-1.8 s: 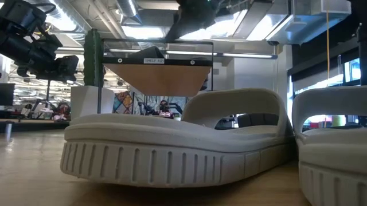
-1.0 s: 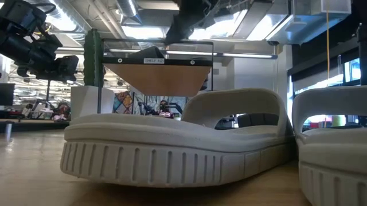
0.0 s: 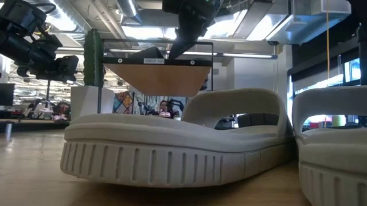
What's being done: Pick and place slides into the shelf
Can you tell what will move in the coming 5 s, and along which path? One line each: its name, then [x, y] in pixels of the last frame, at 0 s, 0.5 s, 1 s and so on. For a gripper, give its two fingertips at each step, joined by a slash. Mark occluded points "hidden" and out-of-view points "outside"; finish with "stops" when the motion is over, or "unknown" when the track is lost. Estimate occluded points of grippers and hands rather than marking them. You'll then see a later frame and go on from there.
robot's right gripper: [171, 55]/[170, 59] [171, 57]/[171, 60] [178, 35]/[176, 40] [224, 44]/[224, 44] [257, 30]/[257, 26] [283, 86]/[281, 77] [284, 64]/[283, 61] [278, 87]/[271, 80] [281, 106]/[272, 97] [268, 119]/[261, 108] [268, 119]/[260, 108]

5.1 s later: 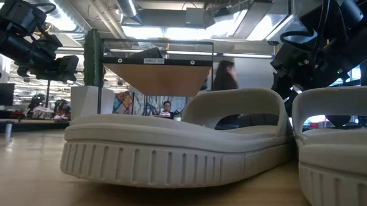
black slide sandal: [274, 127] [274, 127] [275, 118] [280, 90] [297, 45] [255, 36] [213, 28] [170, 20] [164, 25] [159, 30] [157, 34]
robot's right gripper: [267, 119]/[260, 108] [266, 117]/[261, 110] [263, 113]/[262, 112] [265, 83]/[264, 82] [271, 41]/[271, 41] [225, 7]/[225, 6] outside [168, 8]/[168, 7] [160, 16]/[160, 16] [154, 26]/[154, 26] [152, 30]/[152, 30]

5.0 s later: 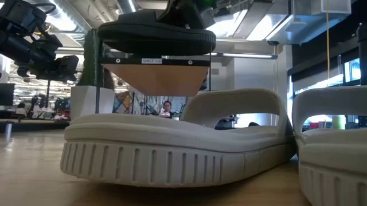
black slide sandal: [157, 34] [156, 33] [156, 34] [159, 35] [159, 35] [157, 35] [155, 38] [155, 39] [155, 40] [155, 43] [153, 45]
robot's right gripper: [152, 30]/[152, 30] [151, 30]/[151, 29] [151, 30]/[151, 30] [153, 30]/[153, 29] [153, 29]/[153, 28] [152, 27]/[152, 27] [148, 36]/[148, 36] [152, 39]/[152, 39] [152, 41]/[152, 40] [150, 39]/[150, 39] [153, 43]/[153, 43]

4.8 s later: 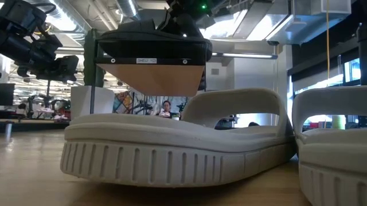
robot's right gripper: [152, 41]/[152, 41] [151, 49]/[151, 49] [150, 52]/[150, 52] [149, 52]/[149, 51] [149, 54]/[148, 50] [154, 49]/[150, 42] [168, 41]/[164, 31] [201, 26]/[202, 28] outside/[255, 15] outside/[289, 1] outside

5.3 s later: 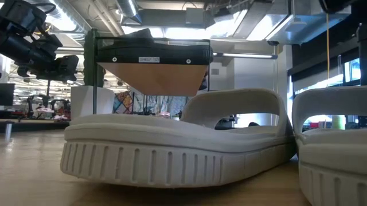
white slide sandal: [181, 142] [183, 142] [189, 143] [189, 143] [189, 143] [189, 143] [189, 143] [189, 143] [189, 144] [191, 146] [193, 147]
white slide sandal: [341, 146] [346, 136] [341, 133] [330, 134] [330, 134] [330, 134] [330, 134] [328, 134] [324, 133] [321, 133] [319, 133]
robot's right gripper: outside outside outside [330, 100]/[338, 95] [344, 97]/[338, 90] [346, 86]/[341, 79] [359, 127]/[357, 120] [335, 132]/[336, 125] [320, 129]/[321, 126] [315, 128]/[315, 128] [314, 129]/[315, 127]

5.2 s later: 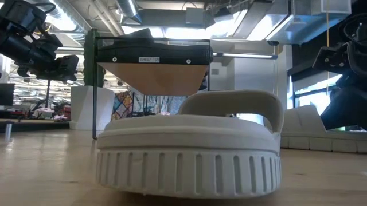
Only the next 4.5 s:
white slide sandal: [193, 147] [198, 150] [202, 151] [205, 152] [209, 152] [213, 152] stops
robot's right gripper: [314, 129]/[314, 127] [310, 127]/[311, 125] [310, 126]/[310, 126] [306, 121]/[306, 121] [302, 86]/[302, 86] [285, 68]/[285, 68] [279, 74]/[280, 74] [283, 78]/[288, 81] [280, 77]/[289, 81] [287, 102]/[283, 96]

